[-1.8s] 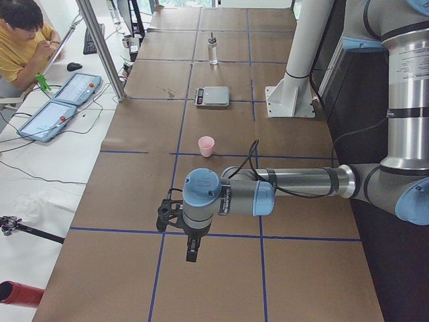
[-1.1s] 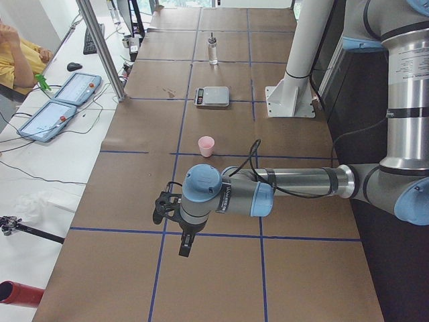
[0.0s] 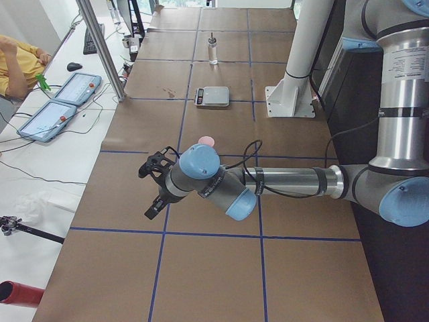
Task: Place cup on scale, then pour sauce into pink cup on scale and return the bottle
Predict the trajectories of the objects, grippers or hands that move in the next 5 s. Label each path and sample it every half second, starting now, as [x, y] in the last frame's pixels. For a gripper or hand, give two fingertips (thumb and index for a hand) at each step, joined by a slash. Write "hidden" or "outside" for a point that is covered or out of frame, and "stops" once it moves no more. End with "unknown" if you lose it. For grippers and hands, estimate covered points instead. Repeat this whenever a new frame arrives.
pink cup: [206, 146] hidden hidden [206, 146] [206, 146] [206, 146] [205, 145] [203, 133] [200, 114] [200, 98] [206, 90]
human hand on the left: [3, 40]/[0, 37] [39, 64]/[41, 63] [43, 67]/[46, 67] [43, 68]/[46, 67] [43, 68]/[46, 67] [42, 68]/[46, 67] [41, 68]/[45, 68] [41, 68]/[45, 68] [41, 68]/[45, 67] [41, 67]/[45, 67] [39, 64]/[44, 67]
human hand on the right: [41, 58]/[44, 64] [42, 58]/[44, 65] [43, 58]/[45, 65] [43, 58]/[45, 65] [43, 58]/[45, 65] [33, 53]/[33, 57] [15, 43]/[11, 42] [15, 44]/[10, 43] [28, 52]/[25, 55] [37, 58]/[36, 63] [38, 60]/[40, 66]
robot's left gripper: [152, 208]/[169, 189] [170, 180]/[186, 162] [182, 155]/[193, 139] [196, 151]/[202, 135] [199, 153]/[202, 142] [202, 153]/[204, 144] [204, 151]/[205, 147] [202, 144]/[203, 144] [195, 123]/[195, 122] [199, 98]/[199, 98] [206, 91]/[206, 91]

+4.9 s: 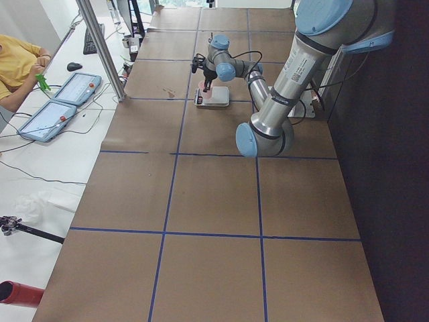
human hand on the left: [40, 64]/[44, 67] [39, 64]/[44, 67] [38, 64]/[44, 67] [34, 67]/[34, 70] [27, 69]/[22, 72] [21, 52]/[23, 55] [15, 38]/[23, 41] [14, 41]/[22, 42] [12, 45]/[19, 44] [9, 46]/[16, 44] [13, 49]/[21, 49]
human hand on the right: [38, 60]/[40, 66] [38, 59]/[40, 66] [38, 59]/[40, 66] [38, 57]/[40, 64] [37, 55]/[38, 60] [28, 50]/[24, 51] [20, 46]/[13, 44] [19, 47]/[12, 46] [18, 49]/[11, 48] [16, 51]/[8, 50] [17, 50]/[11, 53]
robot's left gripper: [204, 91]/[204, 91] [211, 91]/[211, 90] [212, 90]/[213, 89] [212, 92]/[214, 84] [204, 92]/[208, 81] [185, 112]/[192, 101] [174, 154]/[177, 140] [169, 206]/[176, 187] [182, 232]/[189, 209] stops
robot's right gripper: [210, 9]/[208, 5] [210, 9]/[208, 5] [211, 9]/[208, 5] [211, 9]/[208, 5] [211, 9]/[209, 5] [212, 8]/[210, 4] [213, 8]/[210, 4] [212, 7]/[210, 3] [212, 8]/[211, 4] [216, 22]/[216, 17] [223, 41]/[224, 35]

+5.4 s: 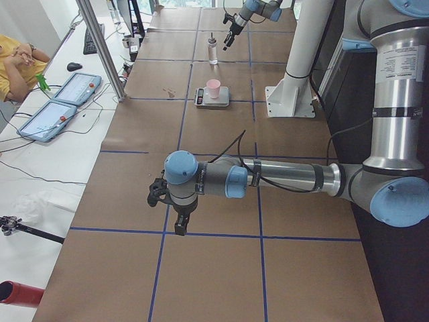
robot's right gripper: [224, 53]/[224, 47] [218, 58]/[219, 52] [215, 56]/[215, 49] [212, 56]/[212, 49] [210, 56]/[211, 49] [207, 53]/[209, 48] [207, 51]/[207, 46] [206, 48]/[205, 41] [205, 46]/[204, 39] [205, 49]/[203, 41] [205, 58]/[203, 48]

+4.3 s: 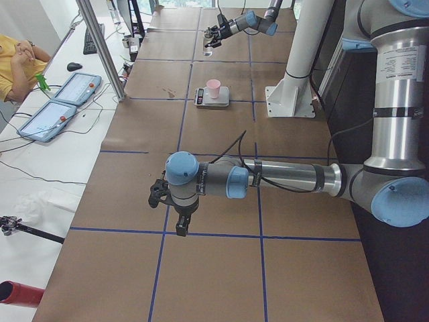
clear glass sauce bottle: [208, 43] [209, 48] [210, 53] [211, 56] [209, 57] [208, 59] stops
human hand on the left: [18, 47]/[27, 50] [18, 47]/[27, 50] [19, 47]/[27, 50] [18, 47]/[27, 50] [16, 46]/[25, 49] [15, 46]/[25, 49] [15, 46]/[25, 49] [15, 46]/[25, 49] [15, 46]/[25, 49] [13, 47]/[20, 49] [5, 51]/[5, 48]
human hand on the right: [19, 47]/[15, 52] [19, 47]/[16, 51] [19, 46]/[16, 51] [19, 46]/[15, 50] [17, 46]/[12, 47] [17, 46]/[12, 46] [17, 46]/[12, 46] [17, 46]/[12, 46] [17, 46]/[12, 46] [16, 47]/[11, 47] [14, 50]/[7, 50]
robot's right gripper: [205, 47]/[204, 40] [204, 54]/[202, 46] [208, 61]/[206, 51] [208, 64]/[206, 53] [207, 64]/[205, 53] [204, 66]/[203, 56] stops

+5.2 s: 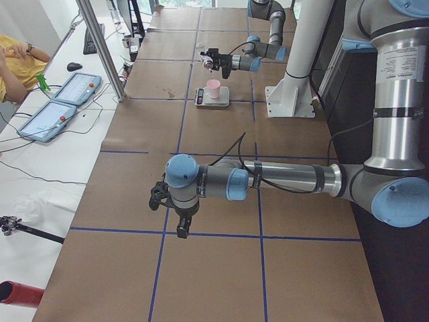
clear glass sauce bottle: [206, 60] [206, 59] [205, 58] [206, 59] [208, 61] [210, 55] [212, 51] stops
human hand on the right: [13, 51]/[5, 51] [13, 49]/[8, 51] [13, 46]/[10, 51] [9, 42]/[6, 44] [4, 37]/[1, 35] stops
robot's right gripper: [202, 63]/[201, 55] [202, 63]/[201, 54] [204, 65]/[203, 54] [205, 66]/[204, 55] [207, 66]/[206, 57] [208, 59]/[207, 52] [208, 55]/[208, 49] [210, 50]/[211, 46] stops

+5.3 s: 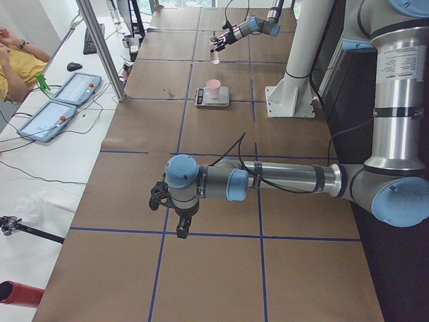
robot's right gripper: [211, 52]/[212, 47] [211, 52]/[212, 47] [212, 53]/[212, 48] [212, 53]/[213, 48] [212, 53]/[213, 48] [213, 54]/[214, 48] [215, 55]/[216, 48] [218, 58]/[218, 50] [222, 60]/[222, 52] [227, 56]/[226, 48] [227, 49]/[225, 41]

